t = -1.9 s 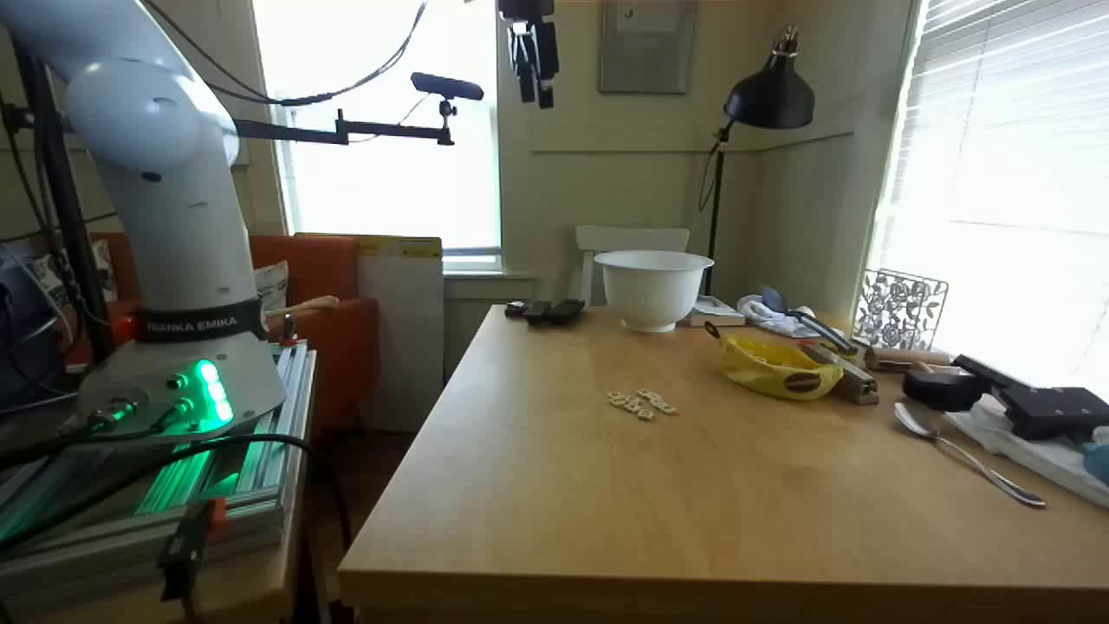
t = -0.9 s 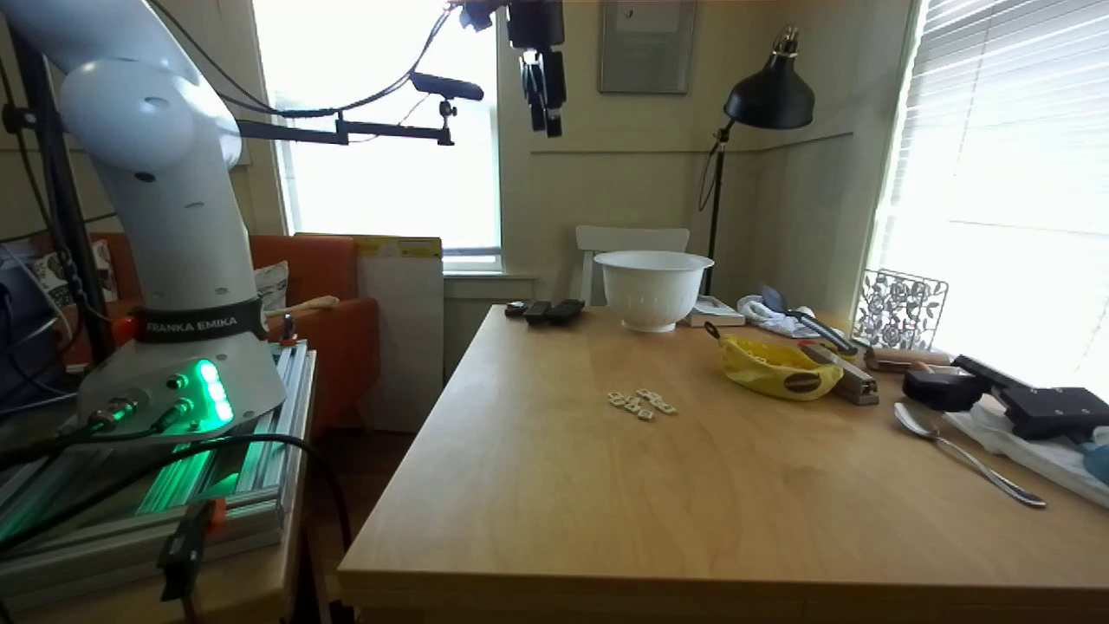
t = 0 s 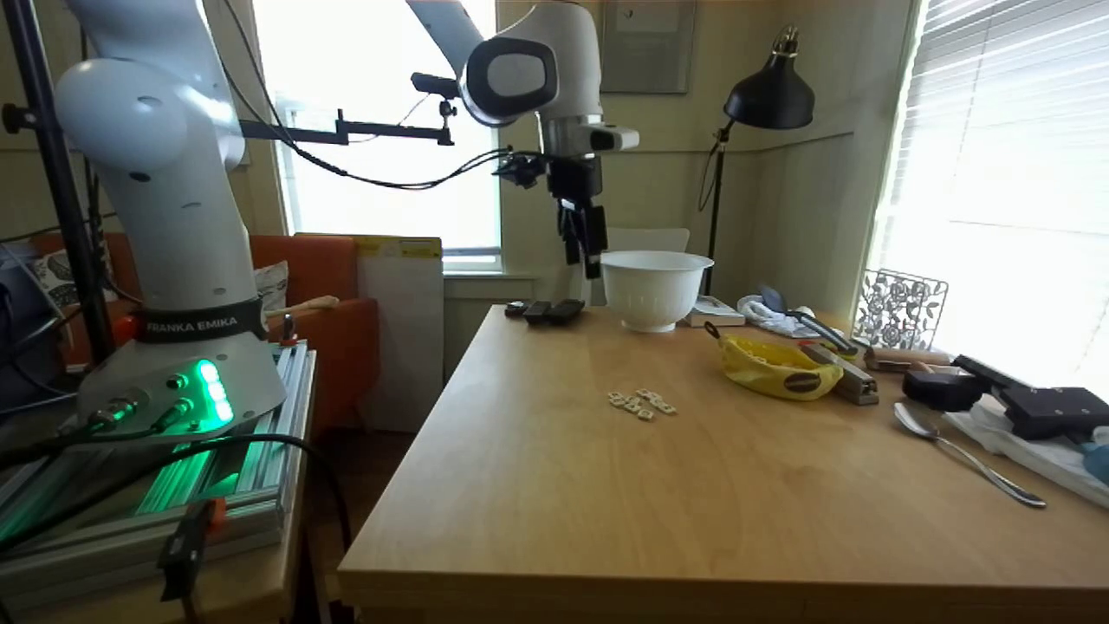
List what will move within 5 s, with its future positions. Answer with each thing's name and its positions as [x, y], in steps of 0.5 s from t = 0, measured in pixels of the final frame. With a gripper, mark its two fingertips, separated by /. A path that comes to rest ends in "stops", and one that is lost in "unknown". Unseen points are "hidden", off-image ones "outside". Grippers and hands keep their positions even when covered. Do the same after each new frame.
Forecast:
gripper: [595, 277]/[577, 264] [601, 327]/[582, 311] [603, 330]/[584, 313] [619, 344]/[602, 330] [629, 363]/[622, 358] [632, 383]/[632, 383] [634, 392]/[634, 392] [634, 395]/[633, 395] [632, 393]/[632, 393] [628, 387]/[628, 387] [630, 385]/[629, 385]

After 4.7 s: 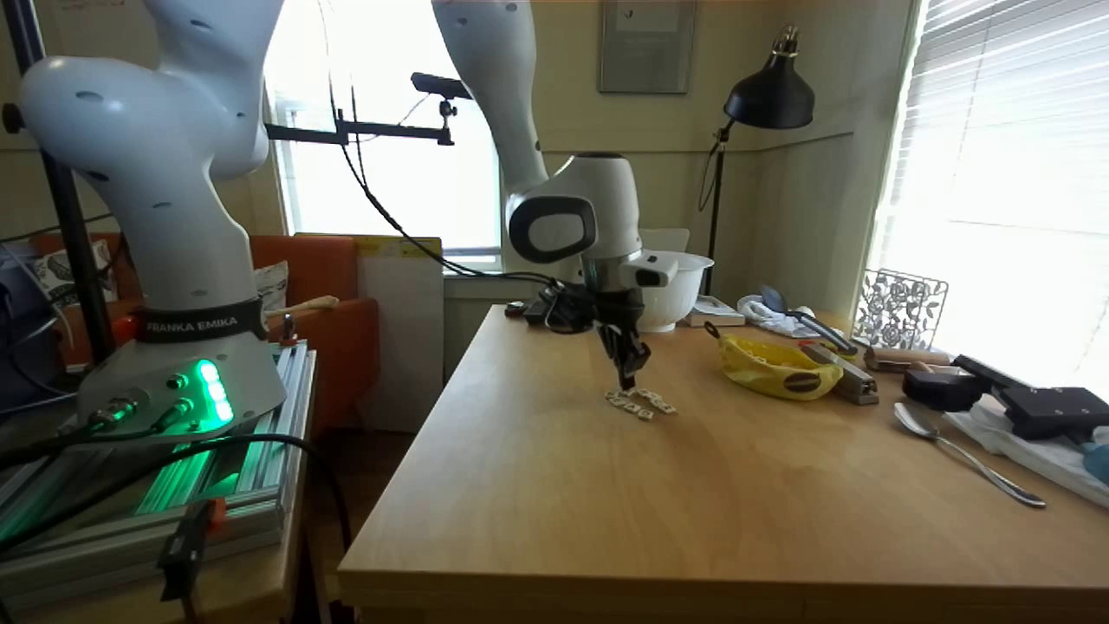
gripper: [629, 386]/[629, 386] [630, 384]/[629, 384] [630, 383]/[629, 383] [637, 372]/[637, 372] [649, 363]/[648, 363] [634, 385]/[633, 385] [630, 398]/[630, 398] [625, 405]/[625, 405] [622, 411]/[622, 411] [623, 408]/[623, 408] [629, 404]/[628, 404]

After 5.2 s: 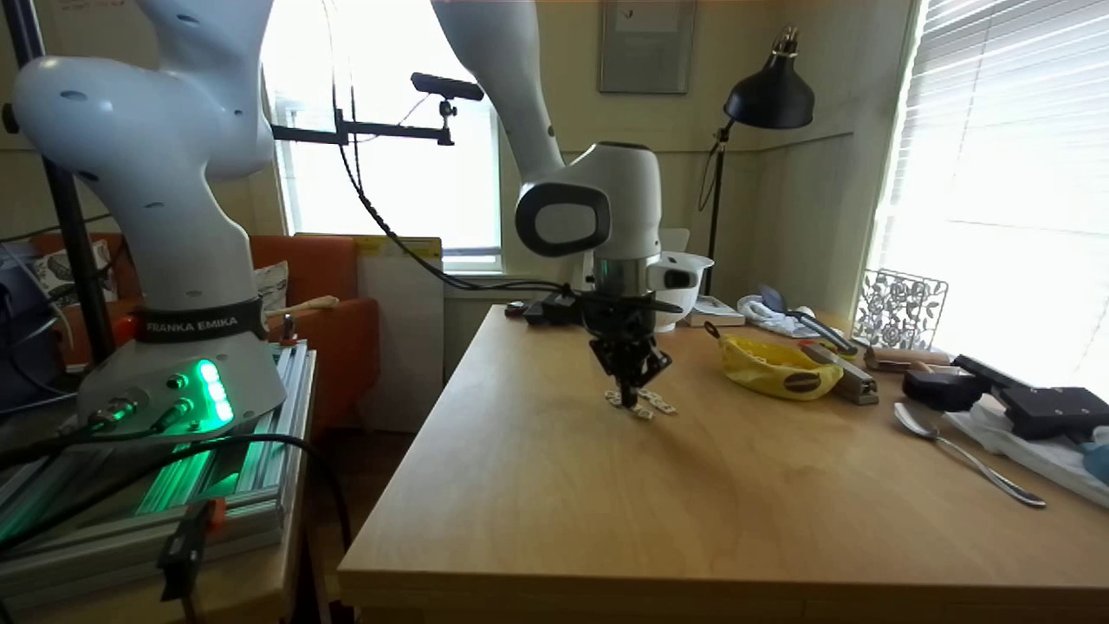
gripper: [630, 404]/[630, 404] [631, 407]/[631, 406] [628, 402]/[628, 402] [625, 397]/[624, 397] [628, 395]/[627, 395] [633, 394]/[632, 394] [632, 394]/[632, 393] [631, 393]/[630, 393] [631, 392]/[630, 392] [634, 388]/[633, 388] [649, 386]/[648, 386]

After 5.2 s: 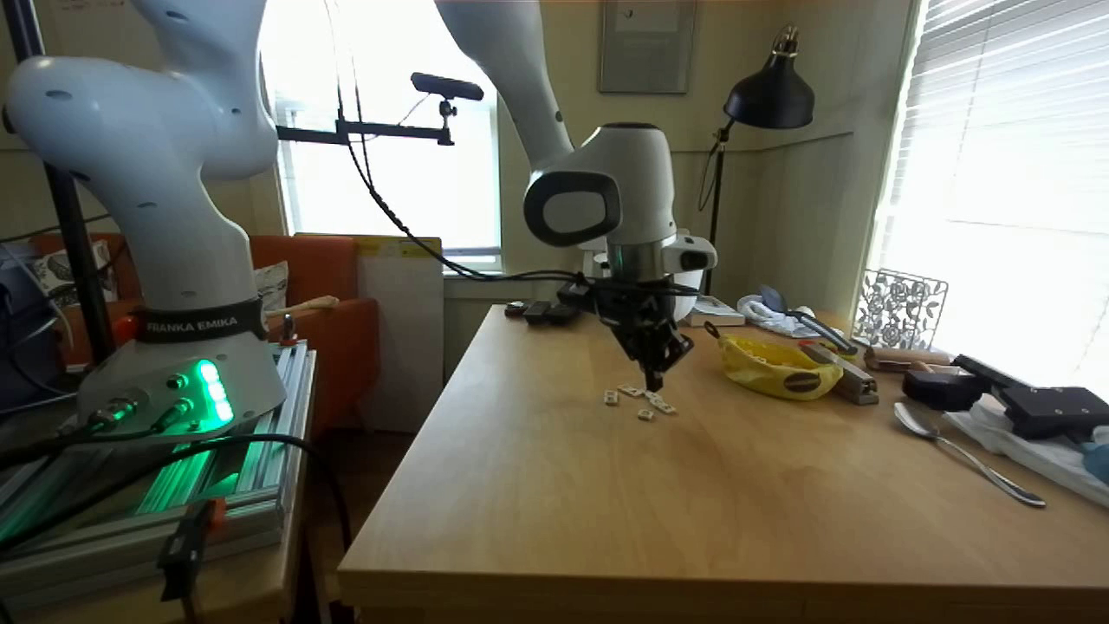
gripper: [655, 389]/[655, 389] [658, 396]/[658, 396] [654, 400]/[653, 400] [651, 399]/[651, 399] [648, 403]/[648, 403] [647, 412]/[647, 412] [646, 414]/[646, 414] [644, 411]/[644, 411] [635, 405]/[635, 405] [630, 410]/[630, 410] [632, 414]/[632, 414]

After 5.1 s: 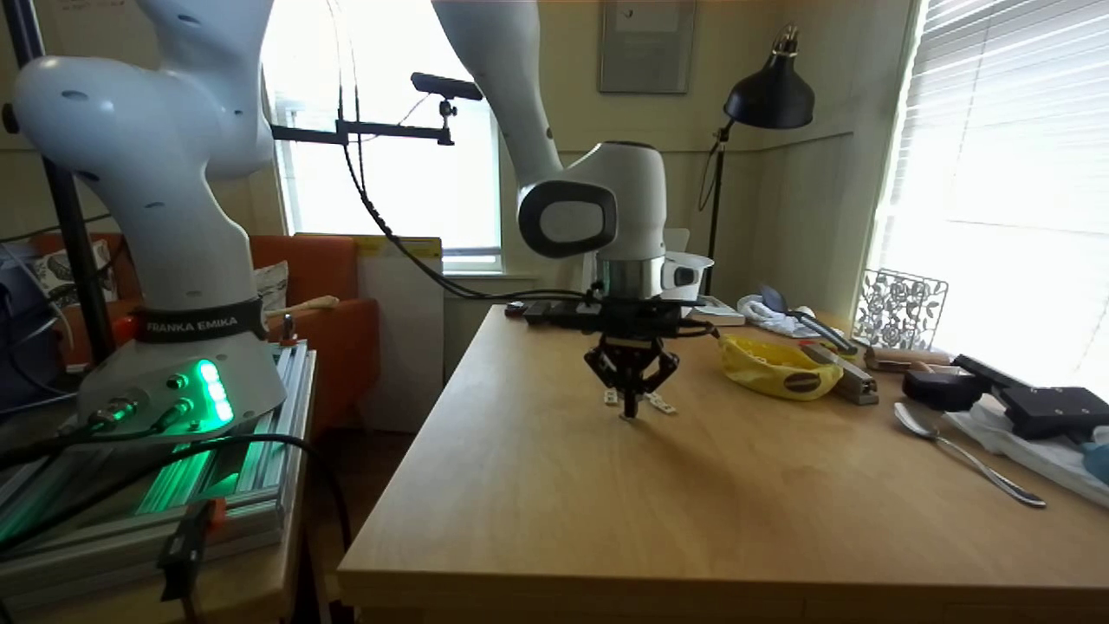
cream letter tile: [627, 416] [626, 416] [626, 416] [626, 416] [626, 416] [626, 416] [626, 416] [626, 416] [626, 411] [633, 405] [645, 400]

